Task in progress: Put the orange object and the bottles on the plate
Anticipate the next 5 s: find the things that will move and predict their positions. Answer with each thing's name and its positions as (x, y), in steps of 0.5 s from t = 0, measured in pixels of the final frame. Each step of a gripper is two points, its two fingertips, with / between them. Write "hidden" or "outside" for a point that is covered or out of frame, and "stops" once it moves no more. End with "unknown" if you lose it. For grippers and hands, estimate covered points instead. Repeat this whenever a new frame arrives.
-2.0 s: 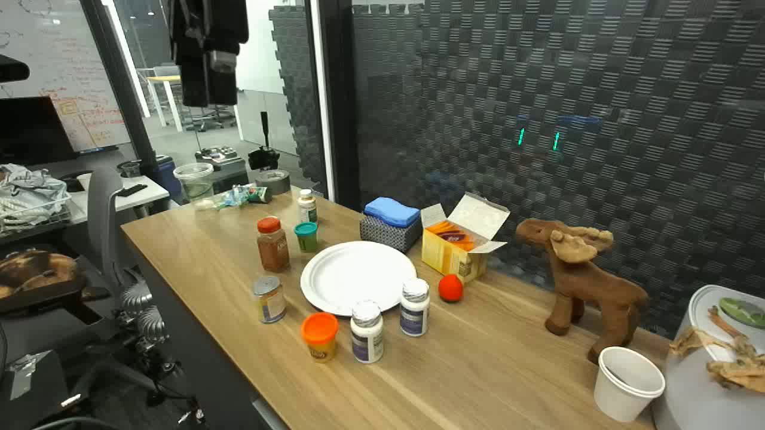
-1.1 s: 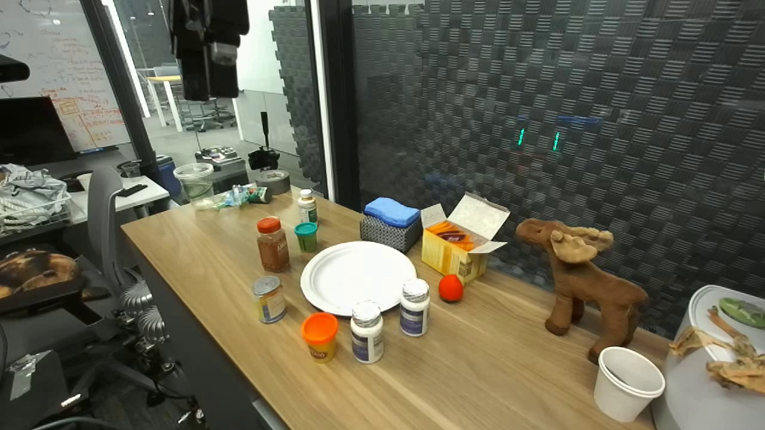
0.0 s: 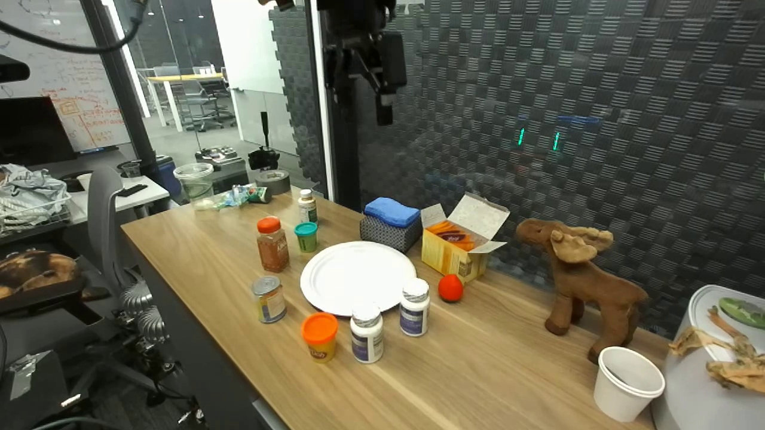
orange-red toy fruit: (451, 288) (451, 288) (451, 288) (451, 288) (451, 288) (451, 288) (453, 290) (460, 290) (443, 260) (393, 254) (379, 253)
gripper: (388, 125)/(351, 122) (434, 173)/(391, 164) (461, 222)/(420, 208) (474, 257)/(434, 240) (472, 278)/(434, 257) (474, 295)/(436, 273) (468, 299)/(444, 285) (474, 303)/(454, 291) (461, 266)/(441, 256) (405, 261)/(387, 253) (390, 260)/(373, 253)

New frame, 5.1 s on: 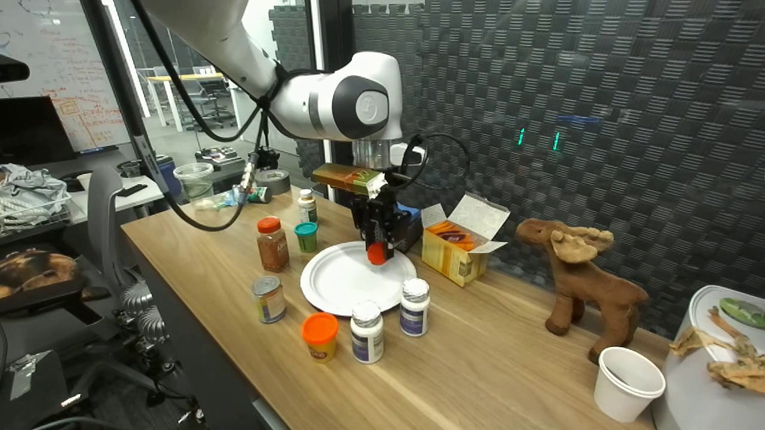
gripper: (389, 259)/(372, 252) (390, 261)/(373, 254) (396, 261)/(371, 251) (399, 243)/(368, 230) (401, 245)/(369, 232) (438, 232)/(402, 221) (467, 257)/(427, 241) (466, 292)/(426, 270) (456, 306)/(415, 283) (439, 309)/(411, 293) (429, 309)/(407, 296)

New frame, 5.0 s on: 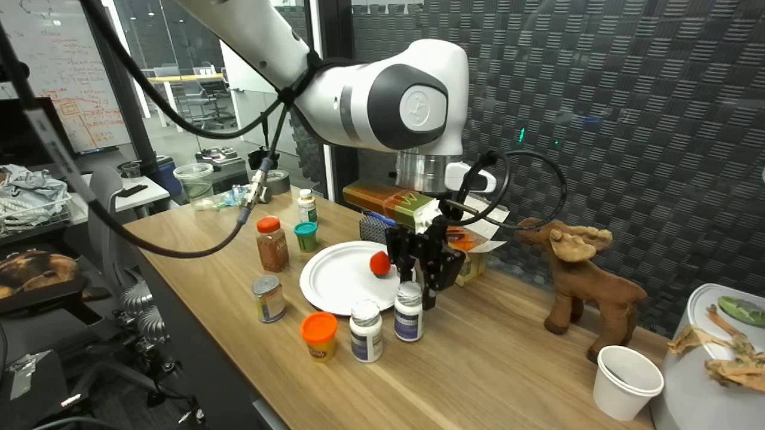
white bottle with purple label: (408, 312) (400, 285) (371, 266) (380, 268) (388, 270) (396, 271) (397, 272) (397, 272) (397, 272) (397, 272) hidden
gripper: (429, 309)/(407, 296) (420, 282)/(399, 272) (387, 259)/(369, 253) (395, 255)/(378, 250) (408, 258)/(390, 254) (412, 264)/(393, 260) (423, 261)/(391, 254) (433, 241)/(397, 231) (439, 276)/(407, 249) (422, 315)/(397, 280) (403, 331)/(382, 293)

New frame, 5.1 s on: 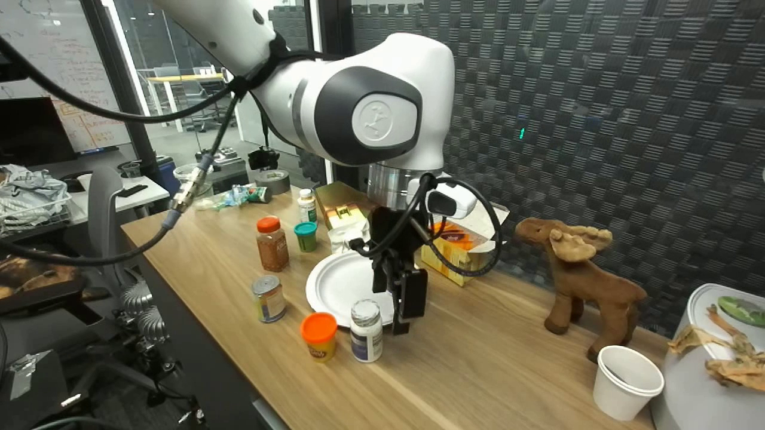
white bottle with purple and white label: (367, 332) (367, 332) (365, 334) (368, 319) (393, 271) (391, 278) (389, 284) (387, 286) (383, 283) (388, 285) (400, 283)
gripper: (401, 333)/(380, 295) (387, 344)/(368, 305) (369, 342)/(360, 319) (372, 330)/(363, 308) (398, 272)/(389, 255) (399, 269)/(389, 255) (398, 281)/(387, 267) (398, 294)/(383, 280) (395, 286)/(377, 274) (398, 288)/(379, 277) (413, 284)/(393, 275)

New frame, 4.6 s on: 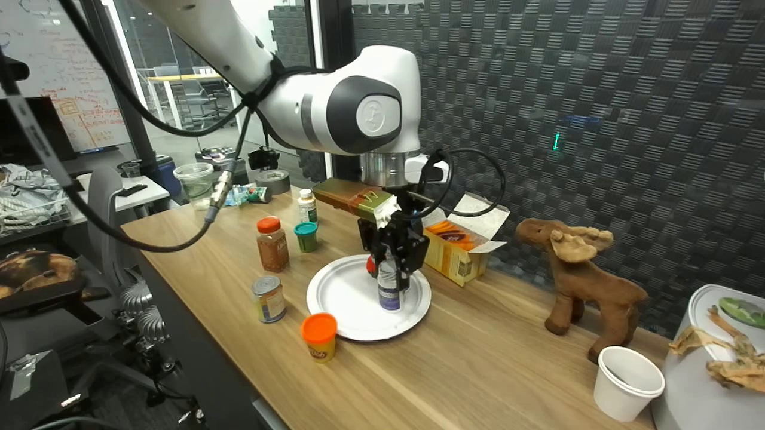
white bottle with purple and white label: (390, 285) (402, 282) stops
gripper: (402, 289)/(382, 278) (415, 283)/(394, 274) (428, 283)/(390, 268) (419, 257)/(386, 243) (373, 230)/(348, 220) (365, 217)/(339, 211) (359, 220)/(335, 214) (315, 206)/(296, 200) (314, 207)/(297, 198) (316, 221)/(298, 210) (318, 229)/(299, 218)

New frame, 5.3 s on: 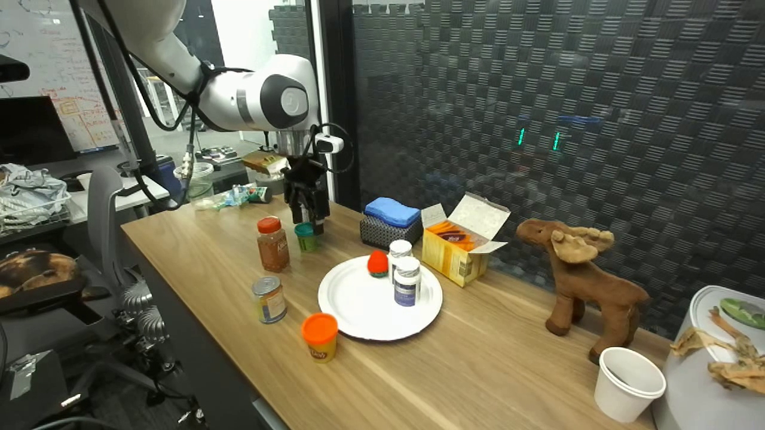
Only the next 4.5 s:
small green tub with teal lid: (306, 237) (312, 230) (319, 226) (336, 235) (375, 260) (388, 265) (379, 273) (377, 283) (378, 295) (390, 302)
gripper: (319, 233)/(300, 223) (319, 237)/(307, 231) (331, 224)/(321, 218) (346, 229)/(337, 221) (387, 262)/(376, 253) (404, 265)/(386, 258) (395, 268)/(374, 263) (394, 285)/(372, 279) (392, 295)/(369, 290) (412, 301)/(388, 295)

